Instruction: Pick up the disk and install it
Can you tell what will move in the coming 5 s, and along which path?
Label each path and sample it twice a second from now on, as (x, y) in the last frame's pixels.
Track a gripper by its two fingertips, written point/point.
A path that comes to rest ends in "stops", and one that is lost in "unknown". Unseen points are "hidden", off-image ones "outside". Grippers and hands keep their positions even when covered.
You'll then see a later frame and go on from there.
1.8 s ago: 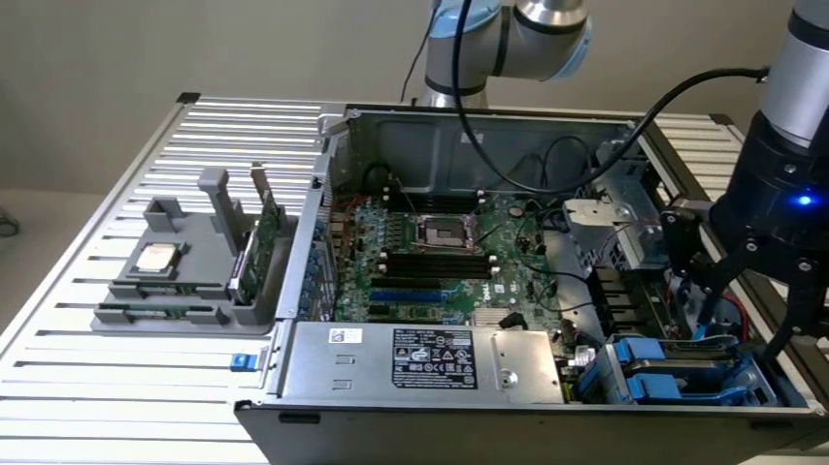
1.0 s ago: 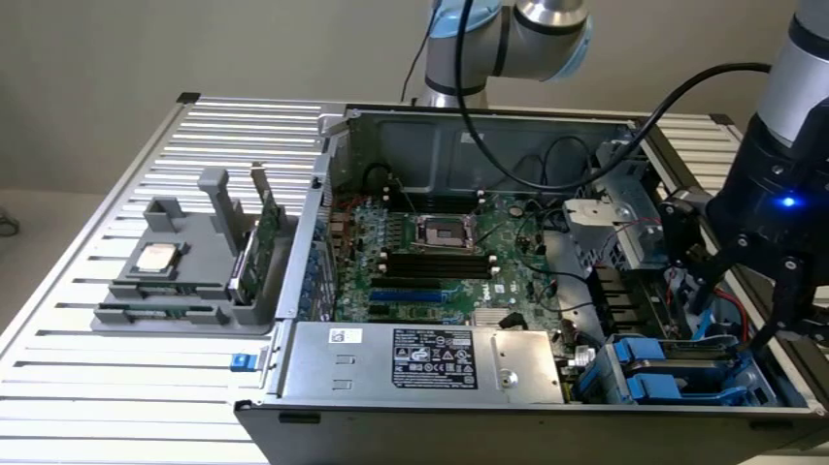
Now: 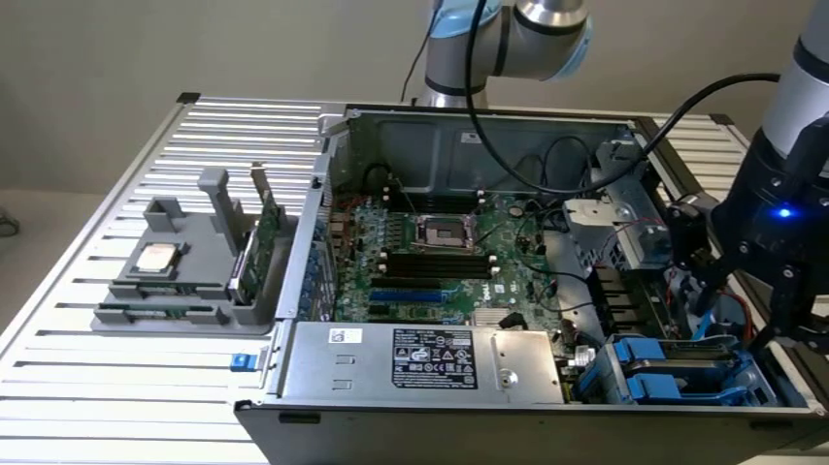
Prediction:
gripper: (758, 343)/(707, 309) (760, 343)/(711, 309) (764, 343)/(714, 308) (770, 341)/(720, 306) (773, 346)/(723, 309) (774, 360)/(725, 322) (771, 371)/(723, 332) (764, 373)/(720, 333) (761, 373)/(719, 331) (766, 374)/(717, 324) (765, 369)/(718, 319)

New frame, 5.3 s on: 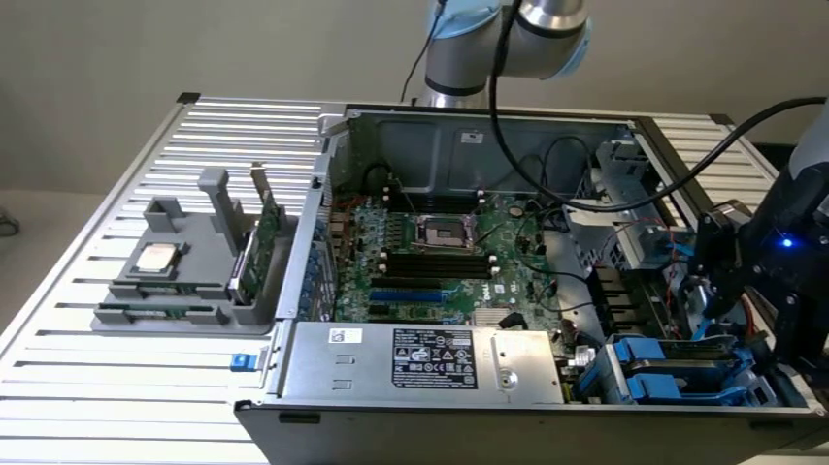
gripper: (765, 364)/(719, 314) (770, 363)/(725, 313) (772, 365)/(727, 315) (767, 368)/(724, 317) (765, 369)/(723, 318) (767, 366)/(725, 316) (767, 365)/(726, 314) (762, 363)/(723, 313) (747, 350)/(727, 324) (736, 341)/(728, 331) (732, 338)/(726, 329)

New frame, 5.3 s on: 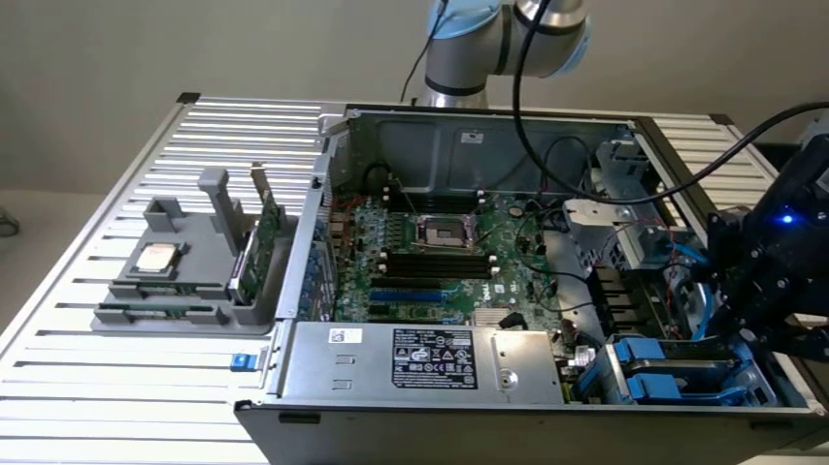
gripper: (731, 336)/(724, 326) (725, 334)/(719, 324) (722, 338)/(715, 328) (723, 345)/(716, 335) (722, 348)/(715, 338) (700, 349)/(693, 340) (702, 348)/(684, 325) (702, 340)/(684, 317) (700, 329)/(683, 307) (698, 323)/(680, 301) (697, 315)/(679, 294)

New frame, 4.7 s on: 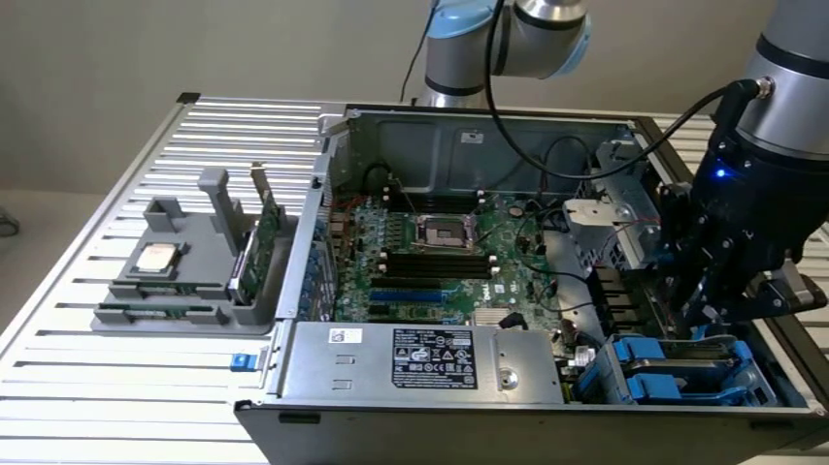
gripper: (697, 320)/(680, 298) (697, 312)/(679, 291) (699, 308)/(682, 287) (706, 307)/(688, 286) (715, 308)/(696, 288) (723, 306)/(703, 286) (728, 302)/(707, 283) (732, 304)/(710, 285) (738, 305)/(714, 287) (740, 303)/(714, 285) (744, 301)/(718, 284)

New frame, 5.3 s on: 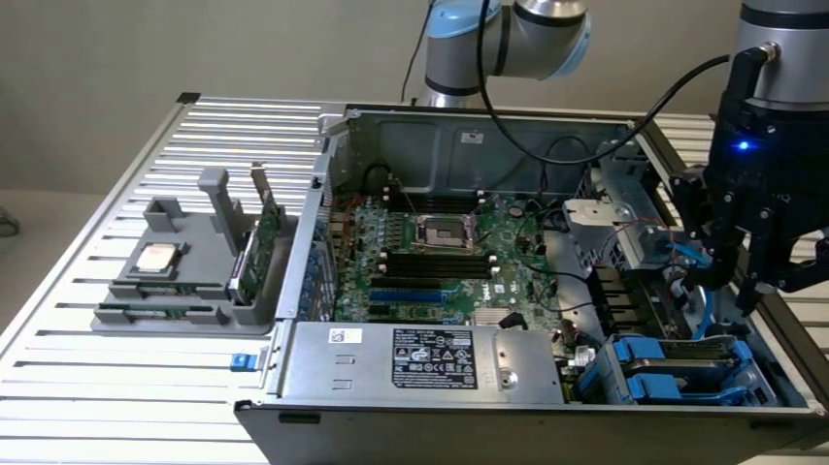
gripper: (751, 301)/(724, 284) (759, 304)/(731, 287) (762, 307)/(733, 291) (768, 313)/(738, 297) (772, 317)/(742, 301) (783, 333)/(751, 316) (786, 344)/(754, 326) (781, 347)/(749, 328) (777, 347)/(745, 329) (769, 348)/(738, 330) (763, 349)/(733, 331)

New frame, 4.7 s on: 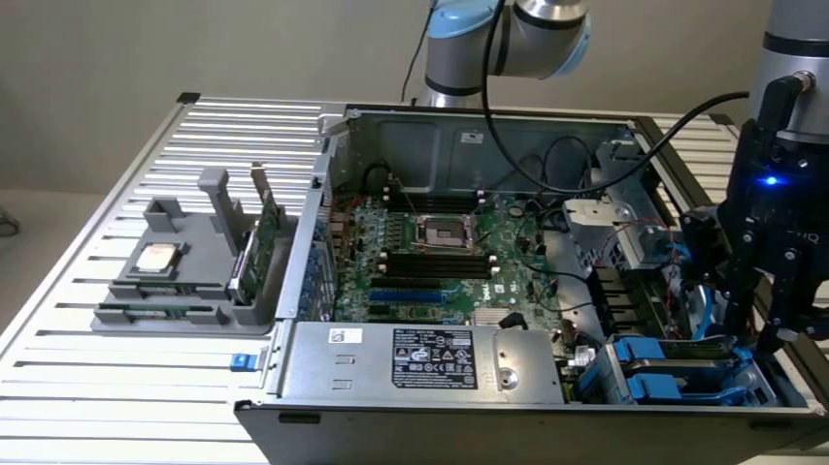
gripper: (766, 348)/(735, 330) (762, 350)/(731, 331) (757, 351)/(727, 332) (752, 350)/(723, 331) (747, 346)/(719, 327) (744, 341)/(716, 323) (742, 340)/(714, 321) (739, 338)/(712, 319) (737, 334)/(715, 319) (731, 328)/(723, 322) (725, 327)/(718, 321)

